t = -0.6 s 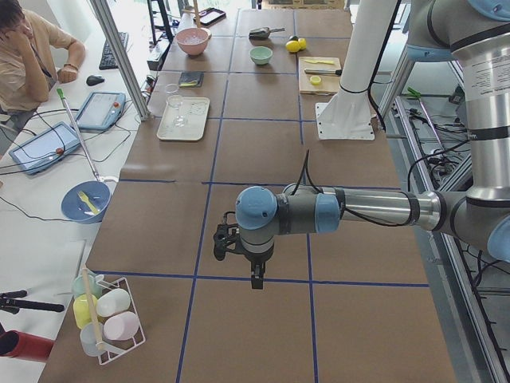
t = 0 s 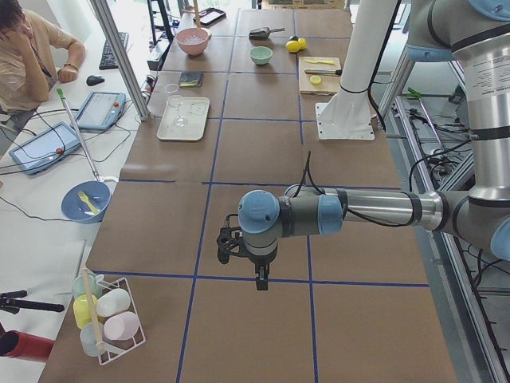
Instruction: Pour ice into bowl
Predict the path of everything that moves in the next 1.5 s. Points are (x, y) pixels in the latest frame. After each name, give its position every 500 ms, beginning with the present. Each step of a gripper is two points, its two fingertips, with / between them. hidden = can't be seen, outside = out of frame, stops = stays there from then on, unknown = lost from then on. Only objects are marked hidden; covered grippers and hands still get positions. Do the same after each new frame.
robot's left gripper: (263, 283)/(264, 253) (266, 270)/(268, 241) (275, 276)/(276, 246) (272, 278)/(273, 248)

